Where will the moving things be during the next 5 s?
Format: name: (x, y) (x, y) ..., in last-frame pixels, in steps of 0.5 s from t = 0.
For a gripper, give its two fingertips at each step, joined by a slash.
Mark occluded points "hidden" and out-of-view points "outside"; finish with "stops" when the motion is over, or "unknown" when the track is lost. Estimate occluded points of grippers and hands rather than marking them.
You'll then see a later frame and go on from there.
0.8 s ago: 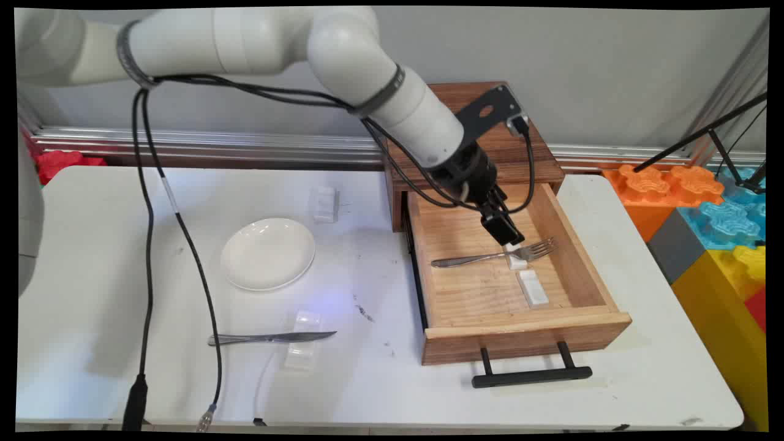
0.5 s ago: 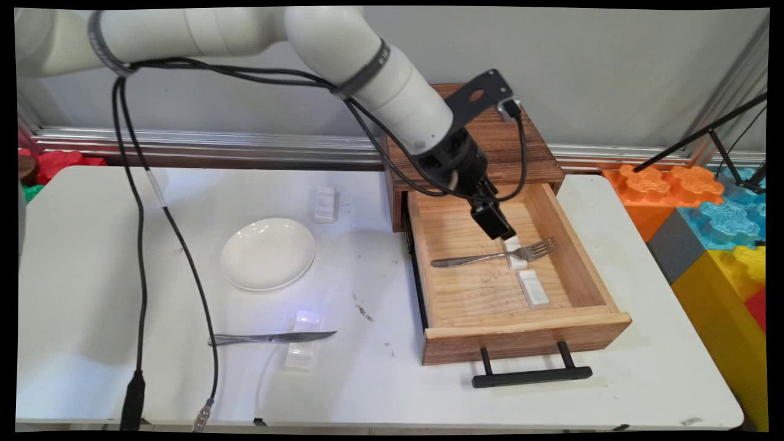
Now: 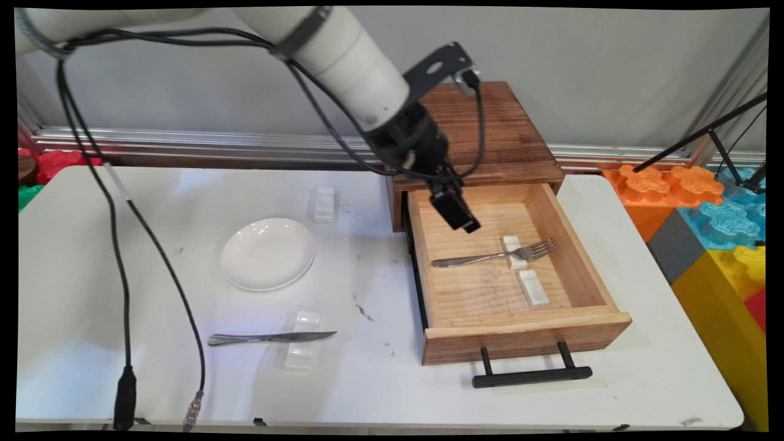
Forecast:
black robot gripper: (474, 228)/(459, 185) (410, 228)/(401, 184) (345, 228)/(342, 183) (296, 250)/(300, 203) (259, 278)/(270, 229) (247, 310)/(260, 260) (254, 328)/(265, 278) (259, 343)/(270, 294) (263, 351)/(274, 302) (268, 348)/(276, 315) (272, 340)/(276, 327)

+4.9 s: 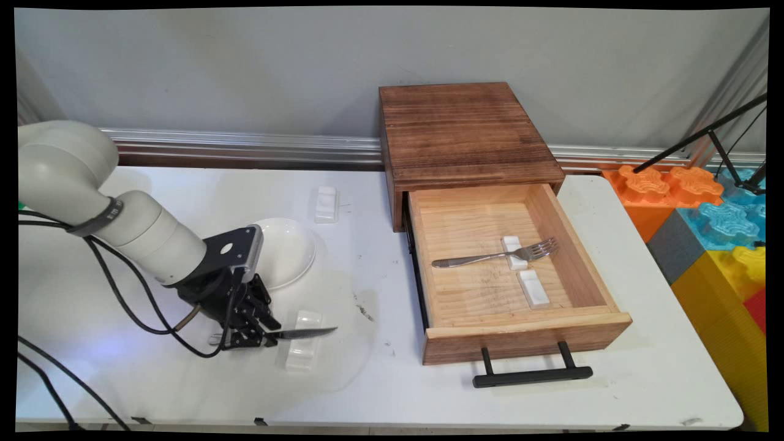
metal table knife: (272, 336) (273, 330) (276, 322) (287, 305) (332, 280) (392, 257) (445, 245) (488, 243) (512, 252) (521, 263) (519, 273)
black robot gripper: (272, 342)/(276, 328) (272, 336)/(276, 324) (274, 328)/(277, 319) (286, 311)/(290, 301) (332, 289)/(333, 277) (392, 266)/(390, 253) (444, 254)/(441, 241) (487, 251)/(484, 239) (511, 258)/(507, 247) (519, 269)/(516, 258) (518, 279)/(516, 268)

